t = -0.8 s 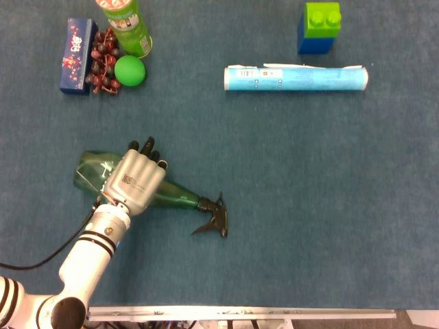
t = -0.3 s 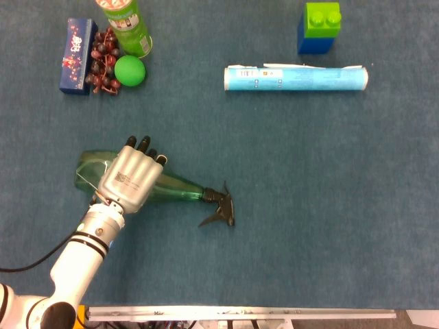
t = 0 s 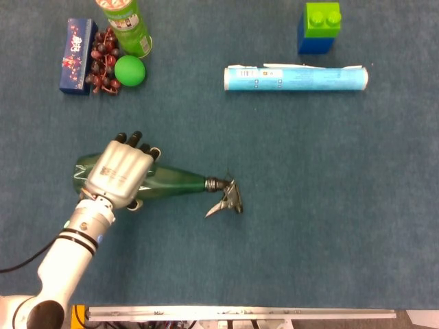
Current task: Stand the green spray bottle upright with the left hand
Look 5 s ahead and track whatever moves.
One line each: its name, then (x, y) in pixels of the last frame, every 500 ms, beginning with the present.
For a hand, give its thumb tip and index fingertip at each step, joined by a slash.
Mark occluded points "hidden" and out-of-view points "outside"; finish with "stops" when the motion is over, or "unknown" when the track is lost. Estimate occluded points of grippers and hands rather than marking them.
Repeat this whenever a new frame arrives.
green spray bottle: (148, 181) (167, 167) (160, 151) (142, 151) (127, 148) (111, 142) (104, 140) (100, 140) (97, 139) (92, 138) (89, 137)
left robot hand: (139, 204)/(157, 152) (158, 194)/(163, 147) (153, 180)/(156, 130) (138, 180)/(138, 129) (127, 177)/(122, 127) (115, 169)/(102, 120) (108, 165)/(92, 119) (105, 165)/(88, 121) (103, 164)/(84, 120) (100, 162)/(77, 118) (97, 162)/(71, 117)

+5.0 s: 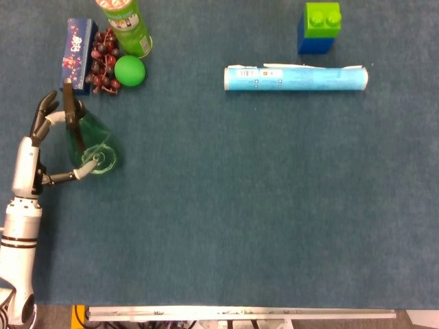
green spray bottle: (89, 137) (80, 137) (78, 140) stops
left robot hand: (97, 162)/(71, 117) (92, 162)/(62, 114) (90, 164)/(64, 114) (89, 165)/(63, 110) (87, 167)/(54, 105) (77, 168)/(43, 104) (57, 164)/(23, 105) (26, 150)/(9, 119) (15, 139)/(11, 128) (15, 141)/(13, 136) (10, 150)/(8, 145)

